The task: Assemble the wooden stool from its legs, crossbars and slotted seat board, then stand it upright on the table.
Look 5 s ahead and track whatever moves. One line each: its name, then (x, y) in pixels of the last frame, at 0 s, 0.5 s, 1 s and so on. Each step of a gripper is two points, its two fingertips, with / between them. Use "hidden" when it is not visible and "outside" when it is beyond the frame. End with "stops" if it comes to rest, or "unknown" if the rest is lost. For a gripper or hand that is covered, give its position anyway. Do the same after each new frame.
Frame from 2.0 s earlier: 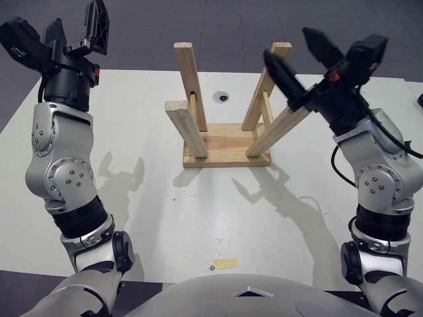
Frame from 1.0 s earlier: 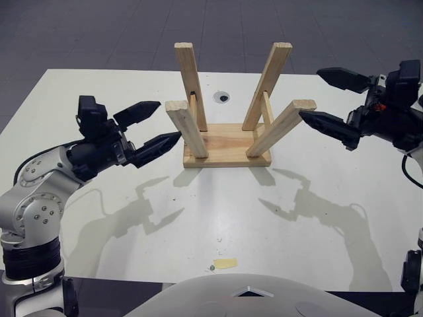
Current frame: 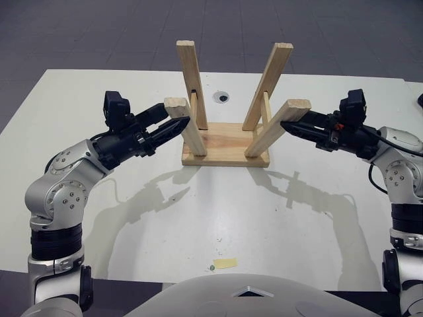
wooden stool: (229, 114) (228, 117) (222, 120) (212, 125) (209, 125) (206, 124) (206, 123) (207, 122) (208, 121) stops
left gripper: (177, 104)/(190, 118) (182, 102)/(191, 113) (179, 93)/(185, 97) (170, 79)/(174, 75) (169, 91)/(181, 72) (169, 102)/(184, 84) (156, 89)/(182, 84) (145, 82)/(179, 89) (139, 93)/(172, 109) (133, 104)/(166, 129) (140, 117)/(170, 146)
right gripper: (288, 112)/(280, 124) (284, 114)/(276, 124) (268, 102)/(262, 106) (245, 80)/(242, 76) (240, 86)/(233, 71) (232, 99)/(222, 83) (231, 96)/(223, 83) (236, 96)/(229, 90) (247, 107)/(238, 115) (259, 118)/(248, 140) (263, 126)/(252, 153)

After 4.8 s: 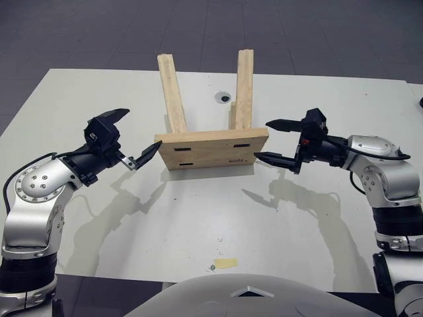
wooden stool: (210, 119) (210, 118) (206, 119) (209, 113) (203, 98) (194, 83) (190, 78) stops
left gripper: (130, 110)/(162, 141) (155, 127)/(181, 154) (162, 132)/(180, 150) (159, 98)/(171, 107) (150, 71)/(157, 73) (140, 49)/(141, 43) (112, 38)/(133, 26) (49, 0)/(117, 0) (0, 32)/(5, 1) (0, 42)/(16, 15) (0, 38)/(27, 13)
right gripper: (266, 124)/(254, 155) (260, 129)/(250, 150) (253, 134)/(246, 149) (262, 114)/(255, 123) (257, 89)/(252, 91) (247, 63)/(245, 59) (269, 52)/(254, 47) (317, 40)/(275, 33) (392, 13)/(334, 6) (409, 8)/(347, 1) (416, 7)/(353, 0)

